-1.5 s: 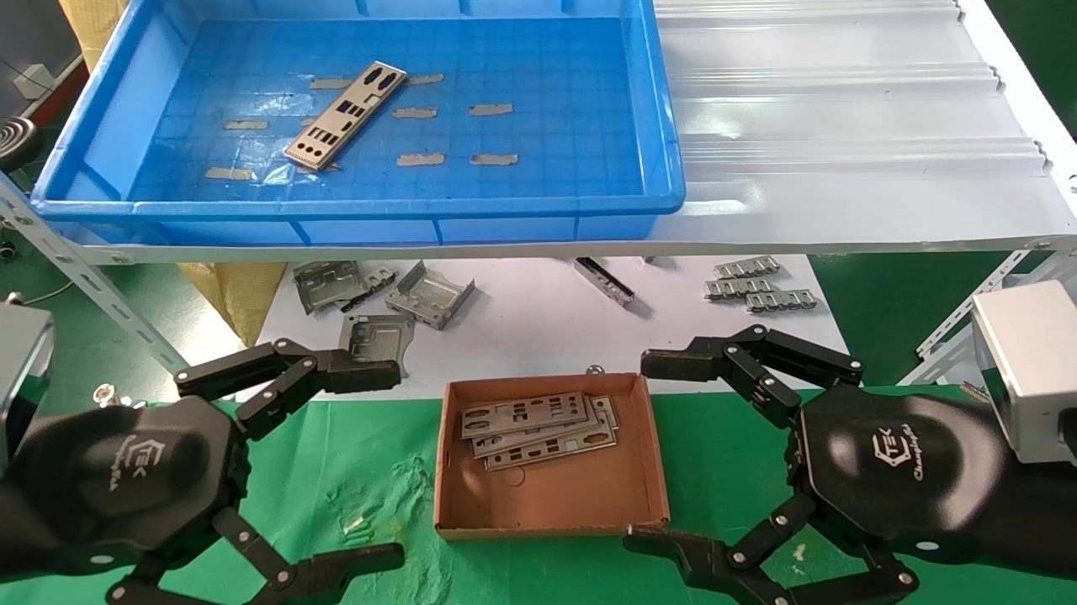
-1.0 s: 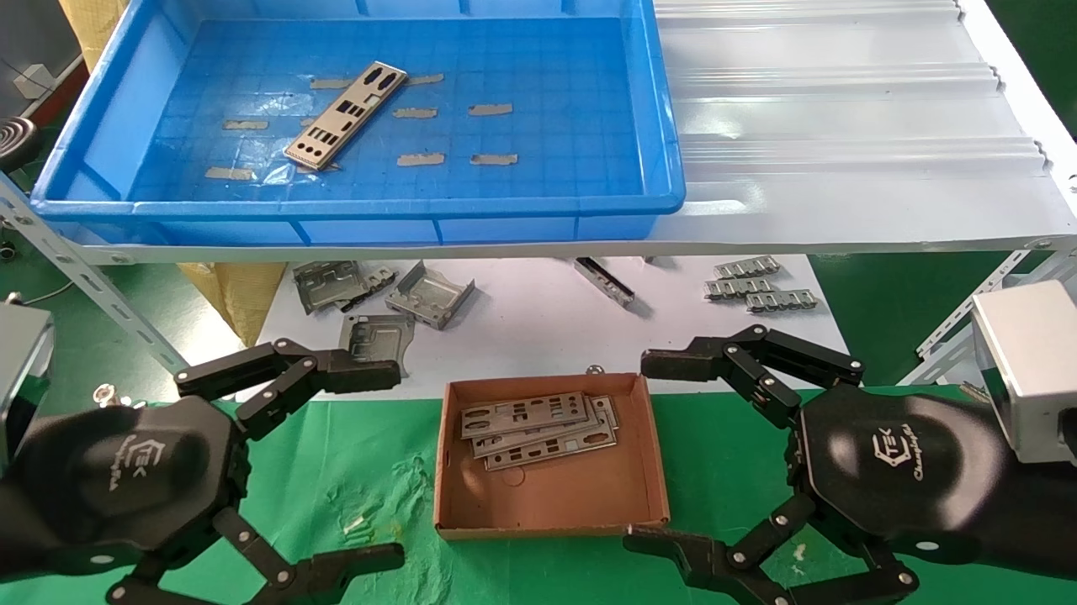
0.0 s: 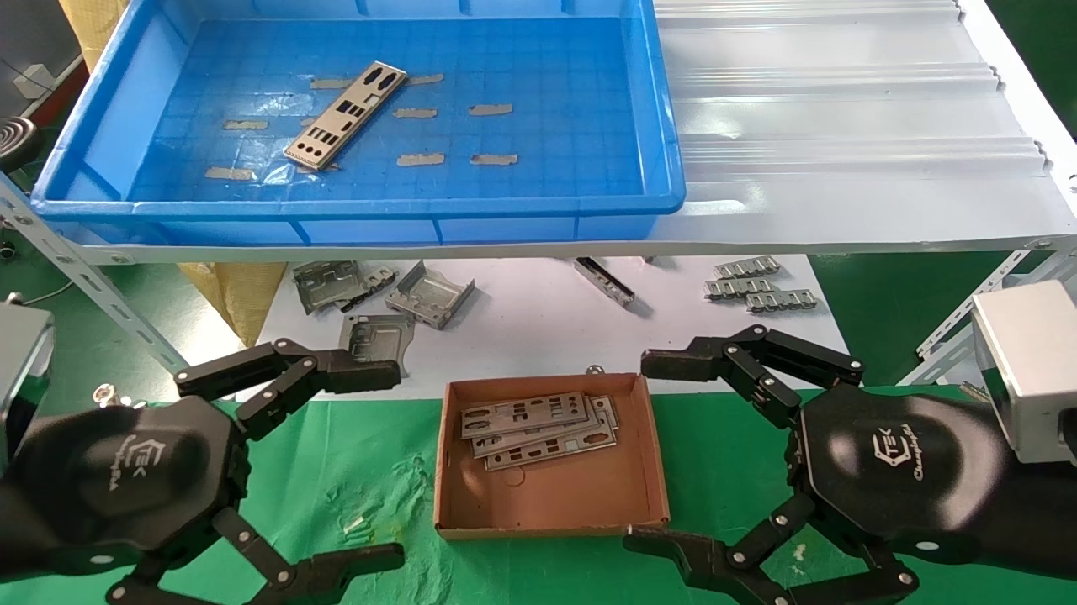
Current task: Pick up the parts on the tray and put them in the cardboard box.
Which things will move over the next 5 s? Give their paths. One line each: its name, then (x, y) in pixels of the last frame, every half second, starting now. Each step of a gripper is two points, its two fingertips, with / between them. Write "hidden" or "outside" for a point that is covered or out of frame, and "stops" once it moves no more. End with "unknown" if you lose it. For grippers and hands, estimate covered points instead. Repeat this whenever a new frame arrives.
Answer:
metal I/O shield plate: (345, 114) (345, 114) (345, 114) (345, 114) (345, 114) (345, 114) (345, 114) (346, 114) (347, 113) (349, 99) (356, 69)
robot's left gripper: (380, 530)/(380, 383) (380, 530)/(380, 383) (380, 530)/(380, 383) (380, 505)/(378, 362) (405, 174)/(367, 102) (403, 86)/(351, 46) (397, 102)/(344, 63) (391, 103)/(344, 70) (386, 91)/(355, 72) (374, 43)/(352, 28) (393, 28)/(372, 11)
robot's right gripper: (634, 543)/(641, 366) (626, 531)/(635, 372) (610, 493)/(616, 397) (603, 456)/(606, 426) (603, 445)/(604, 437) (603, 445)/(604, 437) (603, 445)/(604, 437) (603, 445)/(604, 437) (603, 451)/(605, 431) (607, 482)/(613, 405) (622, 523)/(630, 377)

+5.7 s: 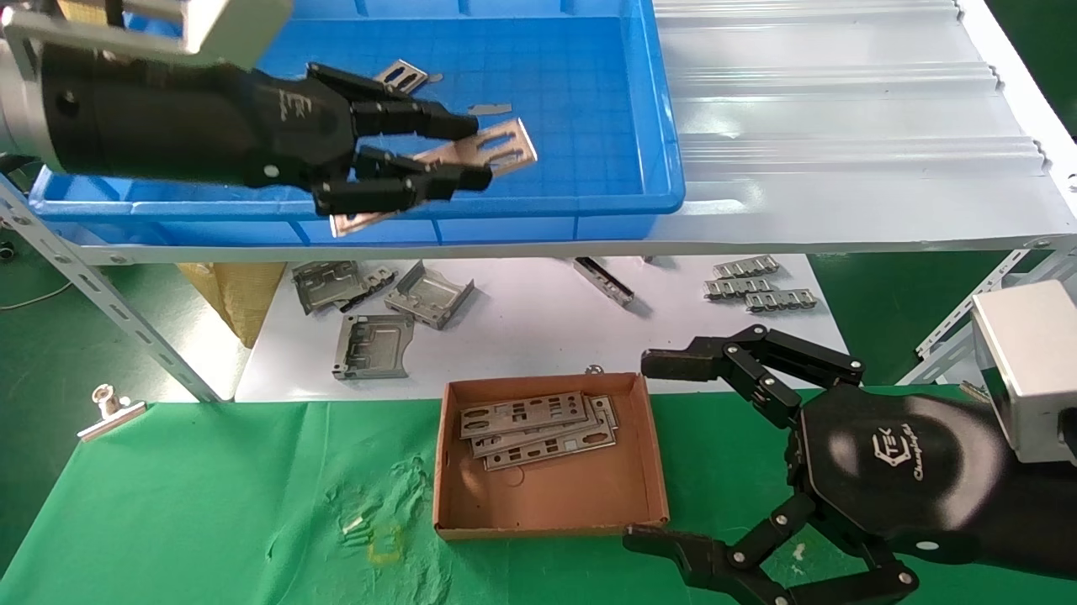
metal I/O shield plate: (431, 178) (454, 329) (507, 417) (528, 459) stops
robot's left gripper: (472, 154)/(463, 122) (502, 321)/(501, 286) (541, 427)/(541, 396) (563, 453)/(563, 422) (571, 480)/(569, 428) (558, 480)/(548, 404) (542, 465)/(528, 382) (504, 440)/(487, 354) (454, 438)/(439, 340) (402, 483)/(395, 357) (376, 548)/(378, 392)

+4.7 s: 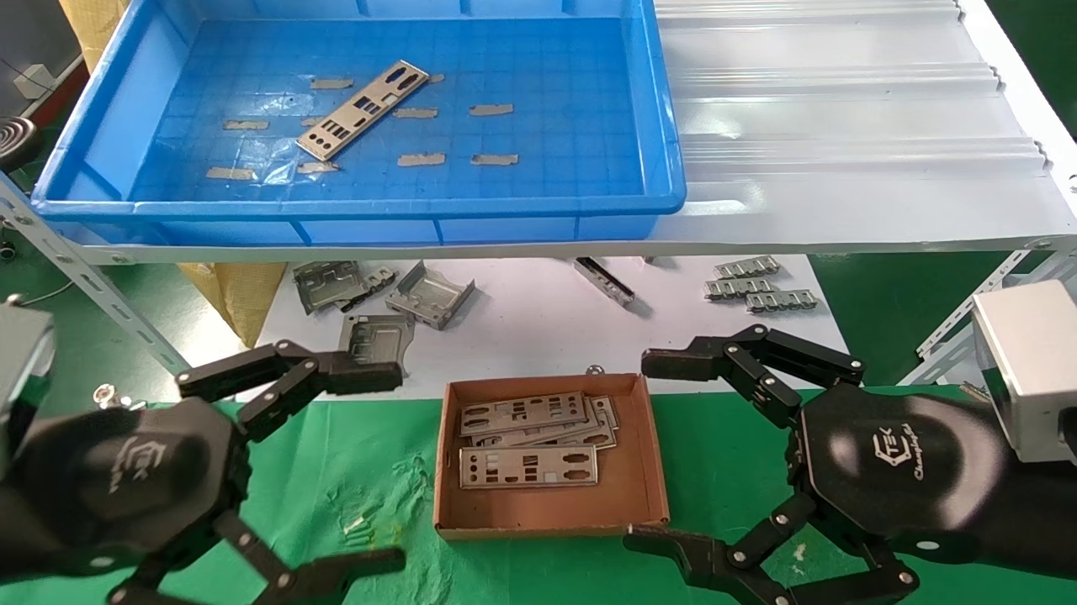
robot's left gripper: (386, 518)/(384, 376) (376, 545)/(378, 390) (379, 535)/(379, 385) stops

